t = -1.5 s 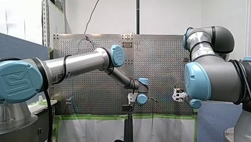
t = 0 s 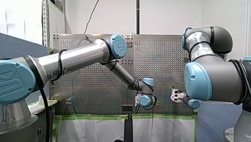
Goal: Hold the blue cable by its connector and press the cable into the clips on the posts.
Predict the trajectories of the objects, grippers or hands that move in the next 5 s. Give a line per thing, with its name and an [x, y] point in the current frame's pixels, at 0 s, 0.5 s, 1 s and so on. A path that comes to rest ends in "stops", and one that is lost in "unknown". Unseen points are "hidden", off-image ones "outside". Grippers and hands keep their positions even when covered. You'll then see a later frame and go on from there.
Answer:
blue cable: [110, 81] [110, 81] [110, 81] [110, 81] [110, 82] [110, 82] [110, 84] [110, 85] stops
robot's right gripper: [176, 93] [176, 93] [176, 93] [176, 93] [176, 93] [177, 106] [177, 108] [176, 109] [176, 108] stops

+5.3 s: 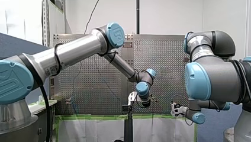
robot's left gripper: [147, 104] [147, 104] [146, 104] [143, 112] [144, 109] [146, 105] [144, 113] [144, 112] [142, 116] [139, 123] [140, 124]

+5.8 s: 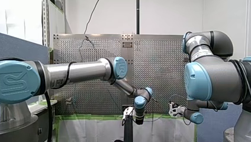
robot's left gripper: [140, 123] [142, 115] [146, 108] [145, 113] [148, 108] [149, 104] [149, 102] [149, 99] [148, 98] [147, 98] [145, 100]
robot's right gripper: [172, 106] [175, 105] [177, 105] [177, 104] [177, 102] [178, 102] [178, 101] [179, 100] [179, 100] stops

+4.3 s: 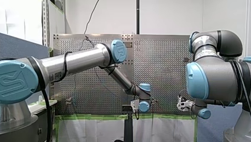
robot's left gripper: [147, 99] [146, 98] [146, 104] [145, 103] [145, 100] [145, 99] [146, 101] [150, 102] [155, 104] stops
robot's right gripper: [179, 100] [180, 99] [181, 99] [183, 97] [184, 95] [185, 94] [184, 94] [183, 94] stops

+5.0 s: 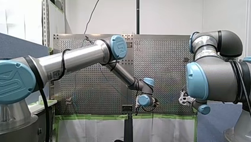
robot's left gripper: [156, 102] [156, 102] [156, 101] [153, 92] [147, 88] [142, 87] [137, 83] [134, 77] [131, 71] [127, 64] [122, 59]
robot's right gripper: [182, 94] [182, 94] [182, 94] [182, 94] [181, 95] [180, 95] [179, 95] [179, 94] [181, 95] [182, 89] [182, 86]

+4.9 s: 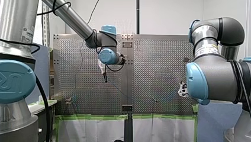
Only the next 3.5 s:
robot's left gripper: [122, 60] [119, 66] [115, 74] [113, 80] stops
robot's right gripper: [182, 86] [179, 87] [175, 86] [170, 87] stops

